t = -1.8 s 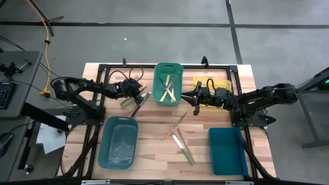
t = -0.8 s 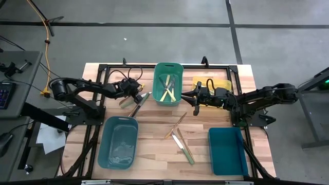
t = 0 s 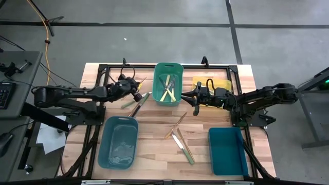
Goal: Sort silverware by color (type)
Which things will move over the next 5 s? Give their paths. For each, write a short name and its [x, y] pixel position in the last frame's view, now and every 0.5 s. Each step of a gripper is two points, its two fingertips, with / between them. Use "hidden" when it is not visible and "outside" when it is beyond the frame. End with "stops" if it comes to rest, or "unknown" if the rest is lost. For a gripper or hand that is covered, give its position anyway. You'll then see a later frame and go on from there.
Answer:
copper knife: [134, 88] [138, 89] [137, 99] [136, 101] [137, 101] [137, 101] [137, 101] [137, 101] [138, 100] [141, 102] [146, 104]
robot's left gripper: [140, 83]/[140, 84] [144, 86]/[144, 87] [148, 95]/[148, 95] [146, 96]/[146, 96] [146, 96]/[146, 96] [146, 95]/[146, 96] [146, 96]/[146, 96] [146, 96]/[146, 96] [146, 94]/[146, 95] [150, 96]/[150, 97] [153, 99]/[153, 99]
robot's right gripper: [180, 97]/[181, 94] [180, 97]/[181, 94] [180, 97]/[181, 94] [181, 97]/[181, 94] [181, 96]/[181, 94] [181, 97]/[181, 94] [181, 97]/[181, 94] [181, 97]/[181, 94] [180, 96]/[180, 94] [160, 101]/[160, 98] [152, 106]/[152, 103]

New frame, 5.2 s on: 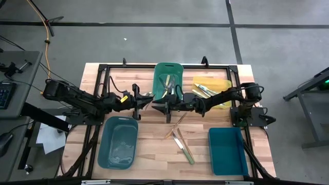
copper knife: [147, 104] [151, 103] [155, 102] [156, 101] [162, 99] [181, 95] [193, 91] [193, 100] [205, 125] [227, 150] [226, 152]
robot's left gripper: [153, 98]/[153, 99] [157, 101]/[157, 101] [158, 101]/[158, 102] [158, 100]/[158, 103] [149, 96]/[149, 100] [139, 94]/[139, 98] [140, 92]/[141, 96] stops
robot's right gripper: [152, 106]/[152, 102] [152, 106]/[152, 100] [152, 105]/[152, 102] [153, 104]/[153, 103] [159, 100]/[159, 100] [177, 95]/[177, 95] [187, 93]/[188, 92] [186, 97]/[186, 97] [205, 126]/[205, 126] [224, 149]/[224, 148] [226, 151]/[226, 151]

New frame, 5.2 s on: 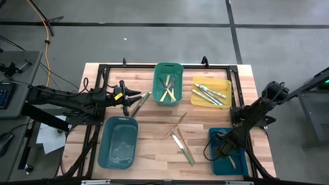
robot's right gripper: [225, 151]/[226, 151] [225, 153]/[229, 151] [207, 137]/[211, 133] [182, 128]/[182, 123] [181, 122]/[180, 117] [182, 123]/[180, 119] [182, 122]/[180, 119] [183, 122]/[182, 121] [183, 122]/[182, 122] [181, 123]/[181, 122] [179, 121]/[179, 121]

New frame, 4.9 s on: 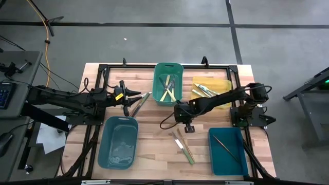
robot's right gripper: [181, 121]/[181, 121] [173, 126]/[172, 122] [174, 126]/[172, 120] [177, 124]/[176, 123] [177, 124]/[177, 124] [177, 124]/[177, 124] [177, 124]/[176, 124] [175, 123]/[175, 123] [177, 123]/[177, 122] [180, 123]/[180, 120] [182, 125]/[181, 121]

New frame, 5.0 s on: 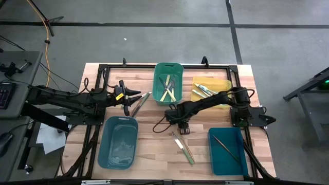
copper knife: [179, 123] [179, 123] [179, 123] [179, 123] [179, 123] [180, 122] [179, 117] [177, 111] [175, 104] [173, 100] [171, 101]
robot's left gripper: [141, 93]/[142, 96] [141, 93]/[142, 96] [141, 93]/[142, 96] [141, 93]/[142, 96] [141, 93]/[142, 96] [141, 93]/[142, 96] [141, 93]/[142, 96] [141, 93]/[142, 97] [144, 93]/[145, 97] [148, 94]/[149, 98] [148, 94]/[149, 97]
robot's right gripper: [182, 125]/[181, 121] [184, 124]/[184, 122] [184, 123]/[184, 123] [184, 123]/[184, 123] [184, 123]/[184, 123] [183, 121]/[183, 120] [188, 120]/[188, 119] [199, 125]/[199, 125] [179, 109]/[179, 109] [171, 103]/[171, 103] [171, 103]/[171, 103]

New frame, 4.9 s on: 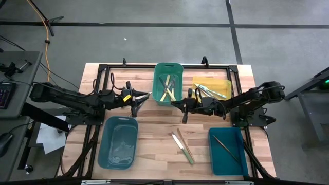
copper knife: [170, 99] [176, 108] [181, 125] [165, 113] stops
robot's right gripper: [171, 103]/[171, 103] [171, 104]/[171, 104] [194, 123]/[194, 123] [211, 136]/[211, 136] [186, 129]/[186, 128] [164, 135]/[164, 127] [159, 150]/[155, 143] [167, 161]/[161, 155] [164, 122]/[166, 116] [168, 116]/[170, 111] [167, 118]/[170, 113]

